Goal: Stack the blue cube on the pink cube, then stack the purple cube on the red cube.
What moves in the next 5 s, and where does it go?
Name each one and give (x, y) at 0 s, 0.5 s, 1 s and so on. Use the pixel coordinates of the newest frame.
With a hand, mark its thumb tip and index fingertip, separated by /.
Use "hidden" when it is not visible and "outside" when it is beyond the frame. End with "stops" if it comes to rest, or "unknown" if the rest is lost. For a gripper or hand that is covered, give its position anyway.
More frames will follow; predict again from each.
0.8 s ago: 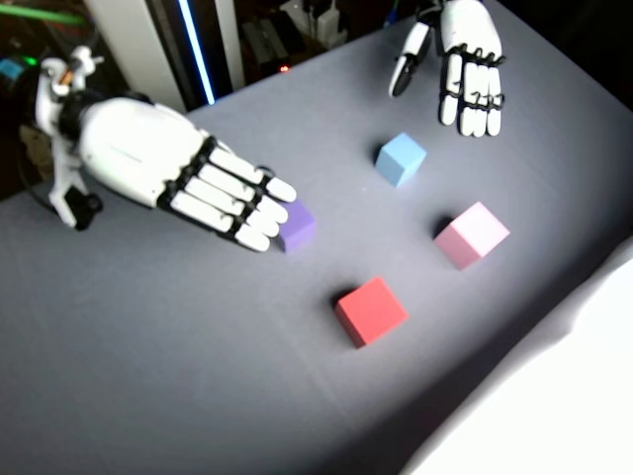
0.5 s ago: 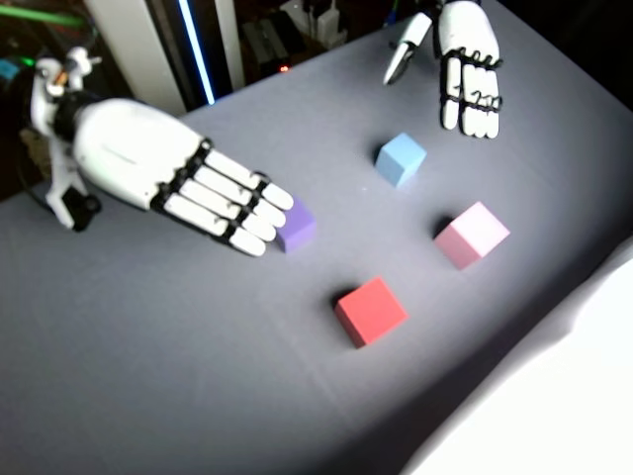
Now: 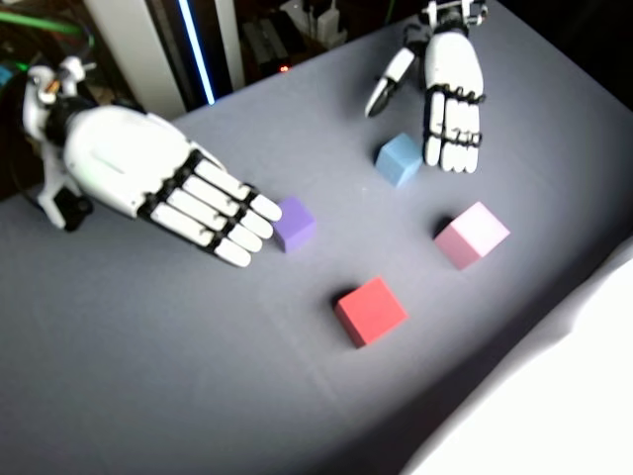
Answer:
light blue cube: (401, 159) (394, 152) (402, 149) (436, 156) (470, 167) (488, 185) (495, 204) (495, 212) stops
left robot hand: (224, 172)/(278, 216) (219, 175)/(276, 217) (216, 177)/(275, 218) (213, 180)/(272, 221) (212, 180)/(272, 221) (212, 182)/(271, 222) (212, 183)/(270, 222) (213, 182)/(271, 222) (215, 174)/(273, 215) (228, 172)/(287, 210) (249, 195)/(313, 227)
right robot hand: (369, 114)/(431, 163) (375, 134)/(405, 175) (384, 136)/(410, 177) (415, 145)/(447, 185) (446, 157)/(485, 198) (460, 177)/(503, 217) (465, 197)/(510, 237) (453, 204)/(518, 249) (440, 179)/(539, 226) (441, 135)/(540, 165) (430, 112)/(508, 134)

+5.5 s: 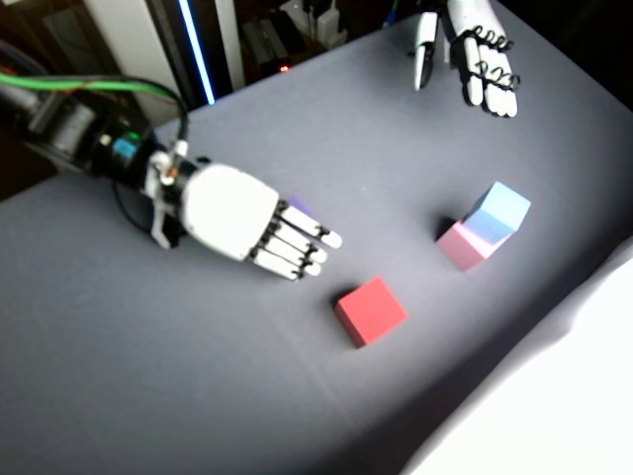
purple cube: (292, 225) (307, 222) (321, 220) (339, 232) (359, 254) (379, 276) (376, 290) (380, 303) (376, 311) stops
left robot hand: (270, 218)/(339, 243) (283, 216)/(347, 241) (296, 214)/(356, 238) (312, 224)/(371, 251) (331, 242)/(391, 274) (350, 261)/(411, 296) (347, 273)/(408, 313) (342, 280)/(431, 344) (338, 274)/(451, 329) (312, 230)/(404, 279) (285, 185)/(357, 229)
right robot hand: (418, 88)/(476, 103) (420, 87)/(478, 102) (421, 86)/(481, 101) (420, 87)/(480, 102) (419, 88)/(477, 104) (417, 90)/(474, 106) (415, 89)/(472, 106) (416, 89)/(474, 106) (416, 88)/(473, 105) (418, 83)/(480, 97) (420, 77)/(486, 88)

